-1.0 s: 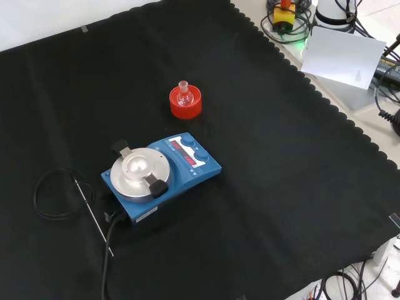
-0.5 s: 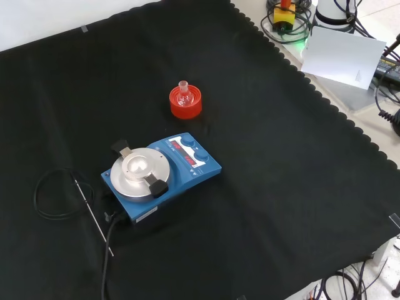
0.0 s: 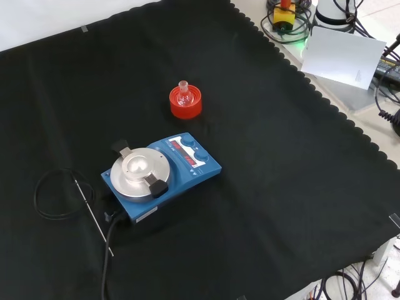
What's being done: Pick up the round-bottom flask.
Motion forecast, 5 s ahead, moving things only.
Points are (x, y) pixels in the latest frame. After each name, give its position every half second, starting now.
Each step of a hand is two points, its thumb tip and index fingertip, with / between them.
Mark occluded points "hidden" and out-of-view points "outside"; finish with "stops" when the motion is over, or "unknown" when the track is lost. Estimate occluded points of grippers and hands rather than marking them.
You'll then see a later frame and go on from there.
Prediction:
white five-fingered robot hand: outside outside outside (195, 37)/(156, 26) (191, 62)/(154, 52) (187, 70)/(156, 63) (189, 80)/(160, 76) (189, 83)/(158, 77) (192, 86)/(162, 83) (193, 90)/(163, 87) (193, 91)/(165, 88)

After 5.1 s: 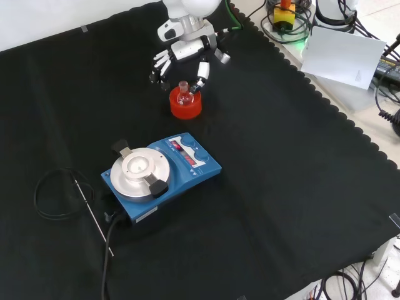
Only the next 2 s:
white five-fingered robot hand: (193, 91)/(165, 88) (192, 91)/(169, 88) (190, 91)/(170, 88) (191, 89)/(173, 86) (191, 86)/(173, 84)

